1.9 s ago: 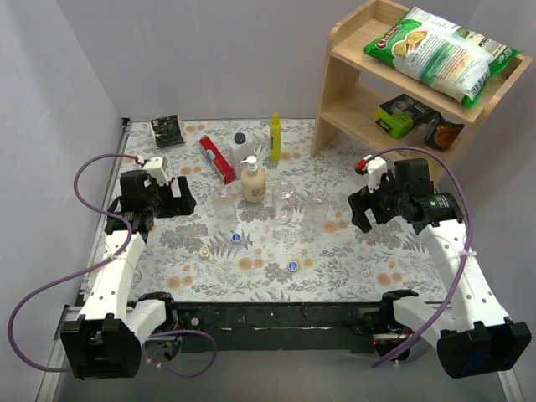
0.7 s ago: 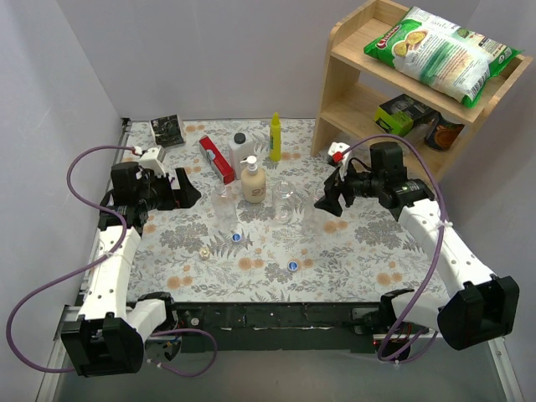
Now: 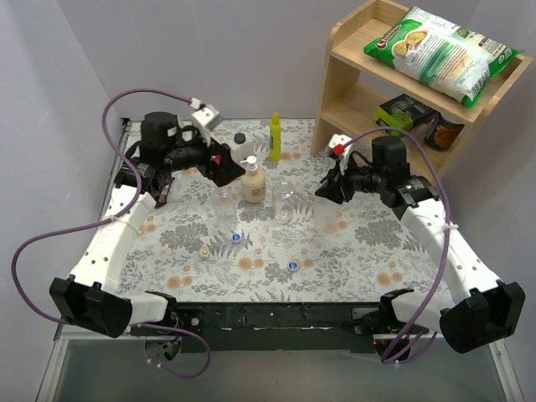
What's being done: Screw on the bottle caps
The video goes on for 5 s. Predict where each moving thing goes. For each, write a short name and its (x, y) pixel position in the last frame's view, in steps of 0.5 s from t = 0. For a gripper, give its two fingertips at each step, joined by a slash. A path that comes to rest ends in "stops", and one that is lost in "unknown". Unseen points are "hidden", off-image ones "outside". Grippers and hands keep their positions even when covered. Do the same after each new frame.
clear plastic bottle: (326, 211) (321, 178) (317, 173) (316, 172) (276, 142) (194, 123) (170, 127) (168, 128) (168, 130) (192, 140) (221, 193)
blue bottle cap: (292, 266) (292, 266) (292, 266) (292, 266) (292, 266) (292, 266) hidden hidden hidden hidden (288, 183)
robot's left gripper: (227, 152)/(246, 171) (290, 180)/(299, 209) (309, 178)/(318, 206) (314, 187)/(318, 201) (271, 157)/(279, 170) (195, 134)/(210, 144) (175, 144)/(190, 151) (176, 147)/(190, 153) (177, 150)/(191, 156) (185, 150)/(198, 157) (223, 206)/(229, 221)
robot's right gripper: (315, 191)/(319, 183) (322, 160)/(326, 148) (320, 154)/(323, 144) (320, 155)/(323, 145) (336, 147)/(349, 121) (310, 254)/(304, 228) (294, 268)/(285, 252) (296, 271)/(287, 259) (295, 273)/(288, 263) (292, 267)/(287, 259) (287, 190)/(286, 178)

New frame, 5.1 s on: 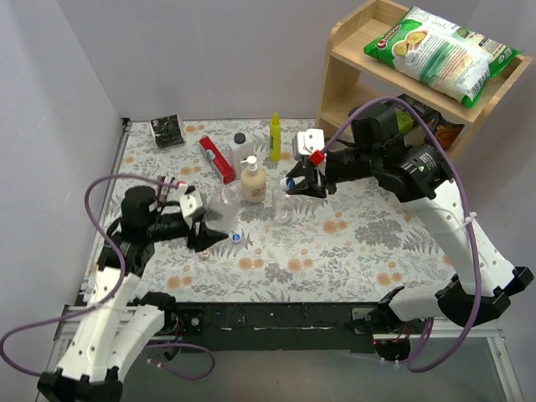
clear plastic bottle: (221, 211) (228, 233) (231, 240) (232, 240) (232, 239) (232, 234) (232, 231) stops
blue bottle cap: (288, 183) (268, 211) (251, 222) hidden hidden hidden hidden hidden hidden hidden hidden
robot's left gripper: (223, 218)/(229, 233) (233, 247)/(235, 262) (236, 242)/(237, 258) (236, 241)/(237, 256) (235, 239)/(237, 255) (234, 233)/(237, 248) (234, 233)/(238, 247) (233, 235)/(238, 249) (233, 236)/(237, 250) (234, 233)/(239, 247) (236, 240)/(240, 254)
robot's right gripper: (285, 192)/(284, 179) (262, 222)/(257, 210) (250, 229)/(245, 218) (247, 229)/(242, 218) (247, 231)/(241, 220) (246, 227)/(242, 216) (242, 220)/(241, 209) (242, 222)/(242, 211) (244, 224)/(243, 213) (247, 240)/(245, 212) (266, 220)/(268, 187)

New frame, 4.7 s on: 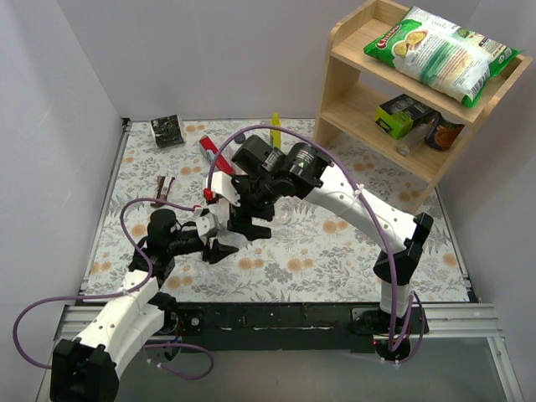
clear plastic bottle: (232, 230) (234, 229) (234, 226) (234, 225) (235, 224) (236, 222) (236, 221) (236, 219) (237, 217) (237, 213) (237, 212)
blue bottle cap: hidden (245, 206) (245, 202) hidden hidden hidden hidden (247, 189) hidden hidden hidden
robot's left gripper: (235, 234)/(239, 248) (237, 239)/(240, 253) (238, 237)/(241, 251) (239, 237)/(241, 250) (240, 234)/(243, 247) (241, 233)/(244, 245) (240, 228)/(244, 240) (240, 230)/(243, 242) (241, 230)/(244, 242) (243, 228)/(246, 240) (241, 225)/(245, 236)
robot's right gripper: (249, 238)/(247, 208) (258, 218)/(258, 183) (241, 228)/(236, 193) (239, 235)/(232, 200) (242, 231)/(236, 196) (247, 229)/(243, 194) (266, 244)/(261, 212) (239, 206)/(236, 169) (239, 226)/(235, 192) (249, 224)/(248, 189) (263, 205)/(266, 171)

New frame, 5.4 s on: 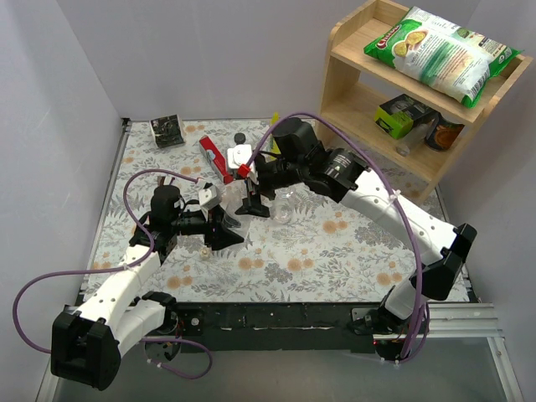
blue bottle cap: hidden hidden hidden (248, 181) hidden hidden hidden hidden hidden (259, 195) (259, 191)
robot's left gripper: (241, 226)/(244, 238) (242, 226)/(245, 238) (243, 223)/(246, 234) (242, 227)/(245, 238) (242, 228)/(245, 239) (245, 226)/(248, 237) (238, 227)/(240, 240) (234, 231)/(235, 245) (234, 231)/(235, 245) (226, 218)/(232, 231) (230, 222)/(234, 235)
robot's right gripper: (235, 211)/(232, 176) (242, 219)/(239, 184) (260, 232)/(258, 197) (245, 198)/(246, 161) (242, 220)/(239, 185) (259, 224)/(259, 189) (278, 204)/(276, 176) (271, 225)/(262, 204) (265, 220)/(260, 209) (254, 200)/(256, 191) (269, 211)/(268, 182)

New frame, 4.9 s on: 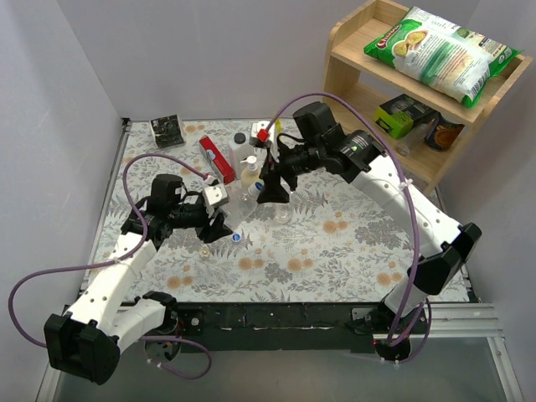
clear plastic bottle: (238, 209) (244, 215) (242, 213) (234, 204) (243, 199) (245, 199) (245, 197) (244, 193) (249, 177) (297, 147) (329, 189)
blue bottle cap: (257, 188) (265, 199) (263, 198) (254, 187) (259, 175) (262, 173) (261, 170) (259, 165) (259, 146) (310, 118) hidden
robot's left gripper: (228, 218)/(233, 231) (232, 221)/(234, 236) (233, 222)/(234, 236) (222, 211)/(228, 224) (238, 213)/(241, 227) (243, 217)/(245, 229) (244, 214)/(246, 226) (244, 213)/(247, 225) (242, 194)/(249, 205) (230, 179)/(250, 200) (212, 172)/(236, 189)
robot's right gripper: (257, 201)/(259, 178) (272, 216)/(265, 190) (264, 210)/(260, 197) (254, 194)/(255, 186) (281, 177)/(284, 157) (271, 180)/(267, 159) (255, 184)/(251, 168) (250, 177)/(248, 168) (240, 154)/(244, 146) (294, 124)/(301, 116) (320, 167)/(327, 160)

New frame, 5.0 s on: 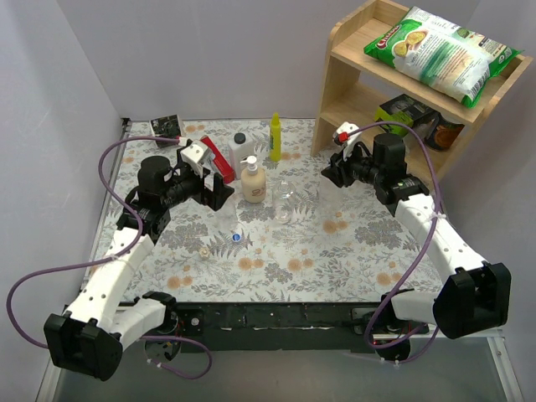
clear plastic bottle: (224, 209) (224, 209) (224, 209) (224, 209) (224, 209) (224, 209) (225, 208) (235, 169) (242, 155) (243, 153) (244, 160)
robot's left gripper: (211, 172)/(235, 189) (207, 172)/(230, 188) (208, 173)/(230, 190) (209, 175)/(230, 192) (144, 149)/(174, 148) (144, 167)/(174, 167) (151, 173)/(181, 177) (195, 177)/(213, 195) (222, 162)/(236, 183) (243, 165)/(252, 185) (250, 172)/(254, 187)
robot's right gripper: (322, 171)/(328, 164) (322, 178)/(329, 171) (320, 181)/(332, 169) (320, 181)/(333, 167) (264, 160)/(273, 136) (219, 188)/(223, 164) (207, 199)/(208, 188) (224, 147)/(224, 134) (230, 134)/(231, 122) (230, 132)/(231, 120) (231, 142)/(232, 131)

